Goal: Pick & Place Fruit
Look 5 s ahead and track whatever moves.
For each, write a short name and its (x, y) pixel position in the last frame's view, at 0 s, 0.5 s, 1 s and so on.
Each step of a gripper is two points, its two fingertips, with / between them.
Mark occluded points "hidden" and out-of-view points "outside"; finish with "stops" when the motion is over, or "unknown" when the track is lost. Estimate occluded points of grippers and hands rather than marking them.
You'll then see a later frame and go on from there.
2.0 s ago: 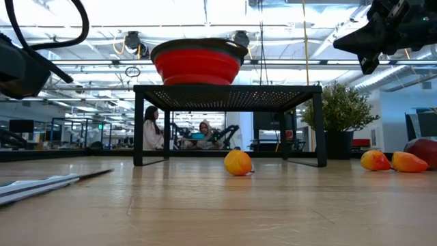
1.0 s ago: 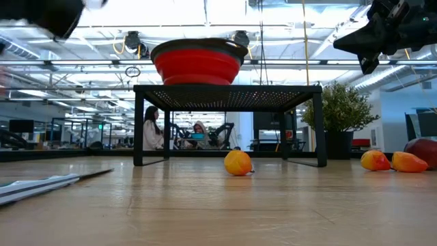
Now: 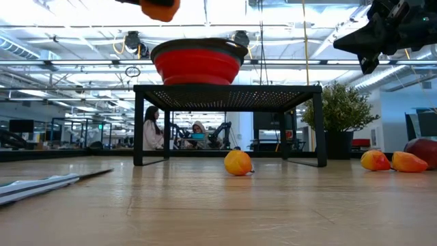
orange: (160, 5) (170, 6) (176, 6) (173, 5) (169, 2) hidden hidden hidden (192, 27) (189, 42) hidden
robot's left gripper: (176, 5)/outside (183, 5)/outside (188, 23)/(197, 0) (175, 15)/outside (190, 13)/outside outside outside (205, 6)/outside (198, 32)/(202, 24) (193, 45)/(197, 39) (191, 57)/(196, 53)

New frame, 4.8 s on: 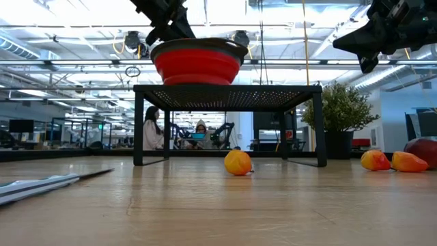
robot's left gripper: (192, 49)/(196, 45) (192, 64)/(196, 61) (189, 69)/(194, 65) (188, 75)/(193, 72) (188, 75)/(193, 71) (187, 76)/(194, 71) (186, 64)/(196, 56) (188, 48)/(197, 39) (188, 46)/(194, 40) (192, 34)/(193, 33) (188, 19)/(189, 19)

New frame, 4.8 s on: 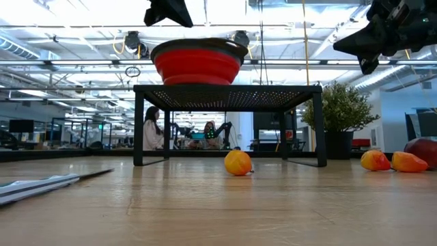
robot's left gripper: (192, 27)/(192, 27) (178, 13)/(178, 13) (155, 6)/(155, 6) (136, 15)/(136, 14) (125, 23)/(125, 22) (118, 37)/(118, 36) (111, 42)/(111, 42) (106, 44)/(106, 44) (107, 48)/(107, 48) (111, 58)/(111, 58) (108, 53)/(108, 53)
robot's right gripper: (333, 57)/(333, 57) (335, 62)/(335, 62) (334, 60)/(334, 60) (333, 56)/(333, 56) (330, 41)/(330, 41) (324, 33)/(324, 33) (331, 39)/(331, 39) (343, 48)/(343, 48) (365, 59)/(365, 59) (369, 61)/(369, 61) (369, 61)/(369, 61)

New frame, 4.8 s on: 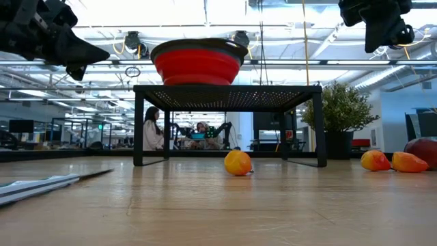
robot's left gripper: (109, 56)/(109, 56) (100, 43)/(99, 43) (98, 44)/(98, 43) (106, 61)/(106, 60) stops
robot's right gripper: (369, 61)/(369, 61) (369, 61)/(369, 61) (373, 57)/(373, 57) (373, 58)/(373, 58) (371, 57)/(371, 57) (370, 55)/(373, 60) (376, 60)/(384, 71) (391, 82)/(404, 92) (405, 111)/(420, 119) (402, 121)/(419, 129) (406, 120)/(424, 128)

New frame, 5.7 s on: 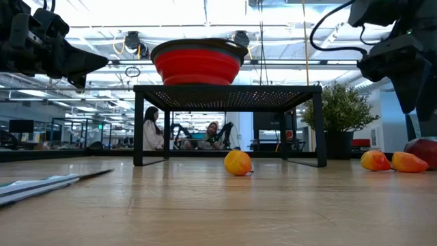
dark red fruit: (423, 153) (423, 153) (423, 153) (423, 153) (423, 153) (423, 153) (424, 153) (424, 153) (425, 153) (418, 148) (391, 124)
robot's right gripper: (407, 123)/(424, 129) (411, 131)/(428, 133) (413, 132)/(429, 134) (414, 132)/(428, 134) (415, 132)/(428, 134) (419, 143)/(433, 145) (421, 172)/outside (414, 174)/(431, 175) (416, 174)/(431, 175) (412, 172)/(428, 175) (377, 142)/(390, 150)

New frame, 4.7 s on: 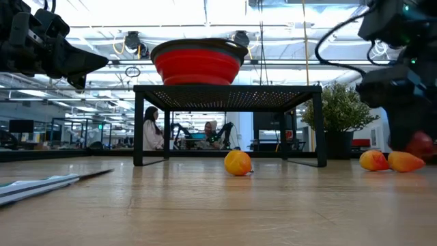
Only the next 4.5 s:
dark red fruit: (411, 143) (374, 107) (345, 63) (322, 25) hidden hidden hidden hidden hidden hidden
robot's right gripper: (394, 159)/(409, 166) (354, 121)/(366, 130) (329, 72)/(339, 85) (306, 19)/(311, 37) outside outside outside outside outside outside

